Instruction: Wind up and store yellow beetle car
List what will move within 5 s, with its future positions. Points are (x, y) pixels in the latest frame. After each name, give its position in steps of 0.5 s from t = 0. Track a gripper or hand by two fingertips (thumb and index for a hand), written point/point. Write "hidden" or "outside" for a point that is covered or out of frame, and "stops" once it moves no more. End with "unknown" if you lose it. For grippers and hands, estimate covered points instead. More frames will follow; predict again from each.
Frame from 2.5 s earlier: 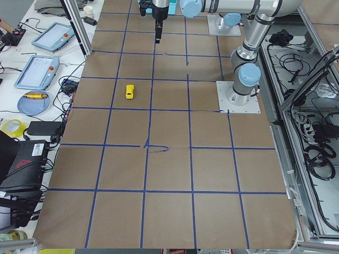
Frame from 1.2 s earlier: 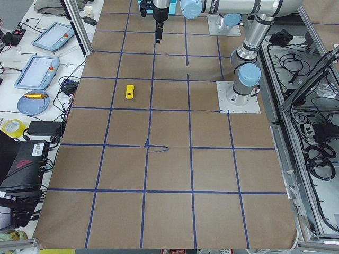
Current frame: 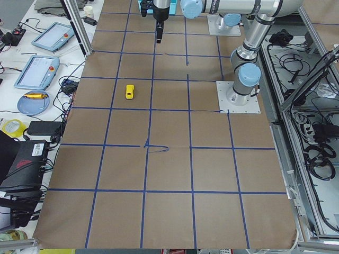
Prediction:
human hand: outside outside outside outside outside (14, 31)/(13, 34) (14, 31)/(13, 34) (14, 31)/(13, 34) (14, 31)/(13, 34) (13, 27)/(14, 30) (12, 20)/(15, 24)
robot's left gripper: (159, 43)/(159, 32) (159, 43)/(159, 32) (158, 44)/(159, 33) (153, 53)/(158, 43) (141, 65)/(152, 57) (131, 75)/(145, 71) (125, 79)/(138, 79) (121, 84)/(134, 85) (122, 87)/(135, 88) (122, 89)/(136, 90) (124, 90)/(135, 91)

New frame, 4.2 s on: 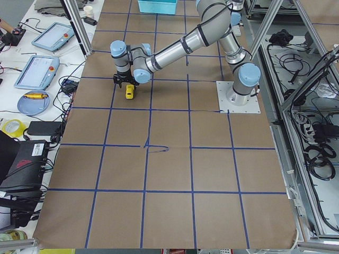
yellow beetle toy car: (130, 92) (130, 92) (129, 92) (129, 93) (128, 95) (128, 98) (128, 100) (128, 103) (128, 104) (131, 93) (135, 71)
human hand: (14, 31)/(13, 34) (13, 23)/(15, 27) (12, 19)/(15, 23) (12, 18)/(15, 21) (12, 16)/(15, 20) (12, 15)/(15, 19) (13, 17)/(16, 21) (13, 19)/(17, 23) (11, 17)/(14, 22) (9, 14)/(11, 20) (8, 12)/(10, 18)
robot's left gripper: (122, 87)/(136, 88) (123, 89)/(136, 90) (126, 91)/(133, 91) (127, 91)/(133, 91) (126, 93)/(133, 93) (126, 97)/(132, 97) (126, 99)/(132, 99) (126, 102)/(132, 102) (126, 103)/(132, 104) (123, 103)/(135, 103) (122, 102)/(135, 103)

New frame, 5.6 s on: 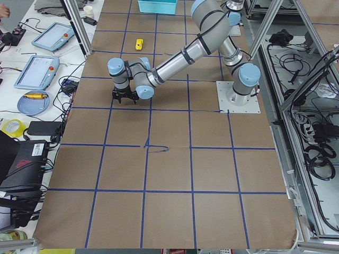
yellow beetle toy car: (139, 44) hidden hidden hidden (142, 29) (142, 29) (142, 29) (142, 29) (142, 28) (140, 27) (138, 25)
human hand: (8, 9)/(9, 15) (16, 24)/(17, 27) (14, 27)/(14, 31) stops
robot's left gripper: (122, 102)/(135, 103) (121, 98)/(135, 97) (127, 81)/(142, 76) (142, 59)/(152, 49) (152, 47)/(156, 36) (156, 42)/(157, 31) stops
robot's right gripper: outside outside outside outside (150, 8)/(141, 3) (146, 18)/(136, 14) (146, 24)/(136, 21) (146, 27)/(136, 24) (147, 29)/(137, 27) (145, 30)/(140, 28) (143, 27)/(138, 25)

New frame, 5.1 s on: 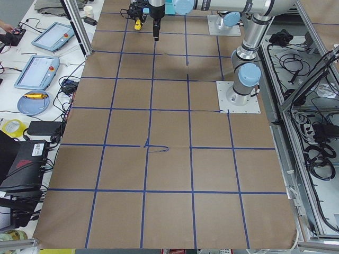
robot's right gripper: (142, 26)/(137, 24) (140, 10)/(134, 7) outside outside outside outside outside outside outside outside outside

